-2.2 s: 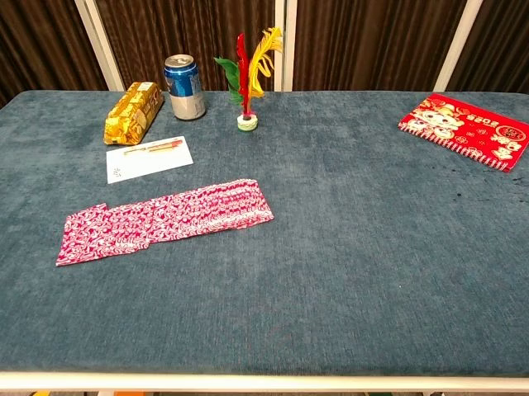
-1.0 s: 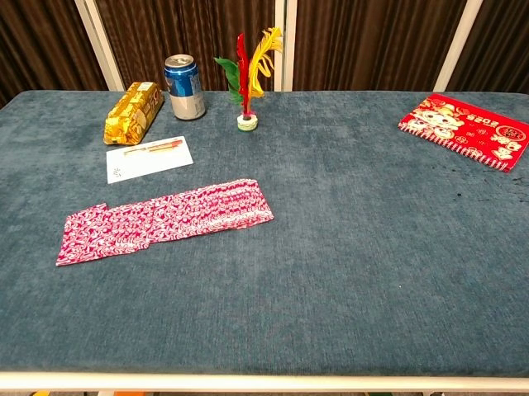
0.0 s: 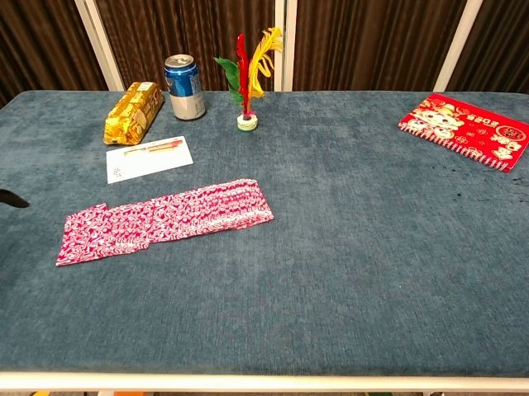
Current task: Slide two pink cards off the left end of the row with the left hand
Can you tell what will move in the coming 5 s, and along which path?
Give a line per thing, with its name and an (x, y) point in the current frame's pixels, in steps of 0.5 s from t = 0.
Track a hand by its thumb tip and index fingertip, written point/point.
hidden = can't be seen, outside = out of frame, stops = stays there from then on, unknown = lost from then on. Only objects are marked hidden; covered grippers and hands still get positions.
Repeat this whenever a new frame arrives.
pink patterned playing card: (88, 229) (88, 229) (87, 228) (80, 223) (64, 209) (58, 201) (58, 201) (58, 201) (61, 200) (61, 200) (55, 195)
left robot hand: (0, 252)/(28, 205) (0, 261)/(74, 219) (3, 266)/(92, 223) (1, 261)/(83, 222) (0, 237)/(64, 203) (0, 218)/(55, 186) (0, 215)/(56, 186) (0, 226)/(57, 199) (0, 220)/(53, 194) (0, 226)/(69, 196) (0, 228)/(62, 198)

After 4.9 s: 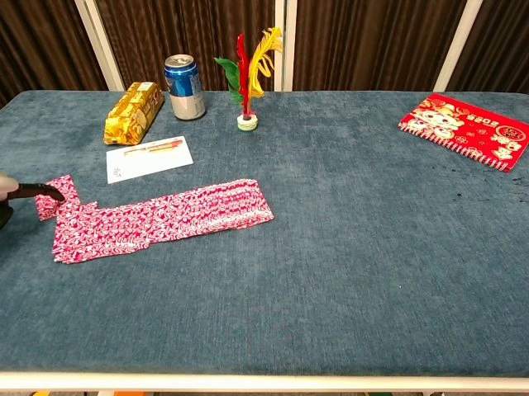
pink patterned playing card: (56, 197) (48, 188) (50, 177) stops
pink patterned playing card: (76, 227) (76, 227) (76, 227) (76, 227) (76, 227) (63, 228) (41, 230) (37, 230) (36, 230) (22, 230) (0, 231)
left robot hand: (0, 229)/(64, 200) (0, 223)/(56, 191) (0, 205)/(56, 171) (0, 229)/(56, 190) (0, 255)/(70, 213) (0, 259)/(70, 217) (0, 262)/(51, 221) (0, 259)/(27, 219) (0, 261)/(39, 220) (0, 264)/(30, 223) (0, 264)/(2, 224)

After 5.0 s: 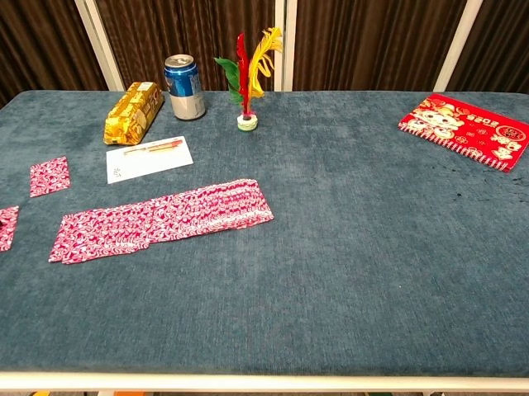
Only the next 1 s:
left robot hand: (0, 264)/(2, 224) (0, 205)/(10, 166) outside

